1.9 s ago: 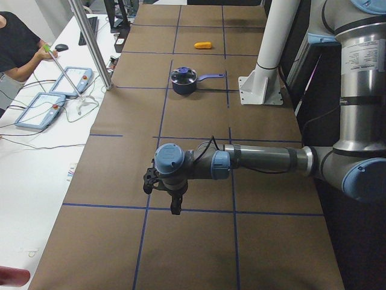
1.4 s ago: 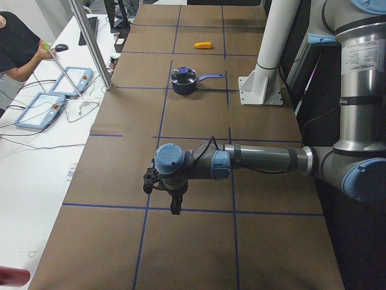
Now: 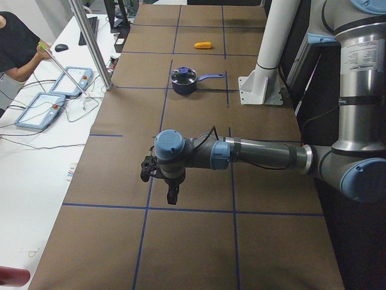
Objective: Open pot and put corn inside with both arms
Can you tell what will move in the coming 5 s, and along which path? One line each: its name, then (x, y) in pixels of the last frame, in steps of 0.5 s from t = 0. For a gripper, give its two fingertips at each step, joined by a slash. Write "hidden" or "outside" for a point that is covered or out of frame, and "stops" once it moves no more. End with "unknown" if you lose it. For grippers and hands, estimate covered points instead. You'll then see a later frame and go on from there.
robot's left gripper: (175, 201)/(179, 179) (162, 170)/(169, 152) (154, 146)/(162, 130) (166, 119)/(173, 107) (182, 96)/(187, 85) (192, 81)/(193, 70) (188, 71)/(188, 61) (183, 68)/(183, 59) (183, 71)/(184, 62) (183, 73)/(184, 64) (182, 75)/(183, 66)

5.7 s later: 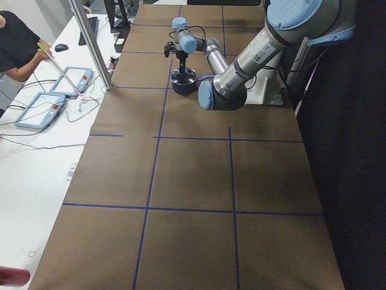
glass lid with blue knob: (184, 75) (183, 80) (182, 86) (181, 91) (183, 100) (185, 109) (187, 115) (190, 118) stops
robot's left gripper: (183, 77)/(184, 68) (182, 72)/(183, 65) (180, 74)/(181, 68) (180, 92)/(181, 84) (185, 104)/(186, 97) (186, 113)/(187, 105) (186, 115)/(188, 108) (190, 118)/(191, 110) (191, 119)/(192, 111) (189, 117)/(191, 106) (186, 111)/(187, 100)
robot's right gripper: (190, 1)/outside (190, 1)/outside (190, 1)/outside (187, 0)/outside (185, 2)/outside (184, 8)/(185, 4) (184, 16)/(185, 12) (184, 22)/(186, 18) (185, 23)/(186, 19) (185, 27)/(187, 22) (190, 36)/(191, 31)

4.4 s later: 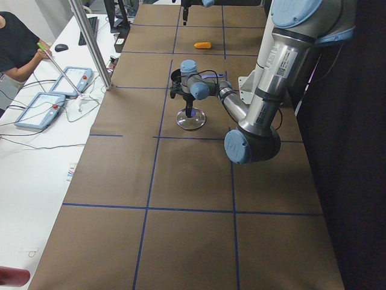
yellow corn cob: (203, 45) (203, 45) (203, 45) (203, 45) (203, 45) (203, 45) (199, 45) (195, 46) (188, 50) (184, 57) (184, 66)
robot's left gripper: (189, 117)/(191, 106) (186, 112)/(188, 101) (183, 105)/(184, 93) (183, 104)/(183, 91) (183, 103)/(184, 90) (183, 103)/(184, 90) (181, 102)/(183, 89) (178, 112)/(181, 99) (173, 136)/(179, 122) (169, 153)/(178, 139) (166, 162)/(176, 148)
robot's right gripper: (185, 26)/(186, 22) (189, 35)/(190, 30) (197, 42)/(198, 37) (204, 46)/(203, 40) (205, 47)/(205, 42) (205, 47)/(205, 44) (204, 45)/(204, 43) (197, 48)/(197, 46) (188, 51)/(188, 48) (184, 61)/(185, 58) (185, 68)/(186, 65)

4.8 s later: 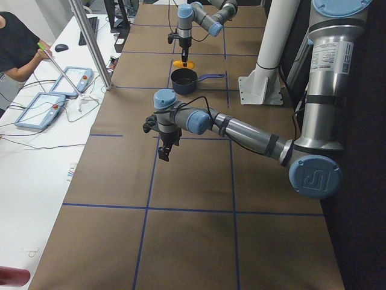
yellow corn cob: (184, 64) (184, 70) (184, 77) (185, 82) stops
robot's left gripper: (167, 160)/(177, 146) (165, 165)/(175, 151) (165, 172)/(175, 157) (165, 184)/(173, 167) (169, 206)/(174, 186) (167, 213)/(174, 191) (170, 218)/(175, 195) stops
robot's right gripper: (184, 67)/(185, 64) (184, 71)/(185, 69) (183, 72)/(185, 66) (180, 68)/(183, 62) (173, 56)/(176, 51) (170, 40)/(171, 35) (173, 24)/(173, 19) (183, 9)/(181, 5) (189, 5)/(188, 1) stops

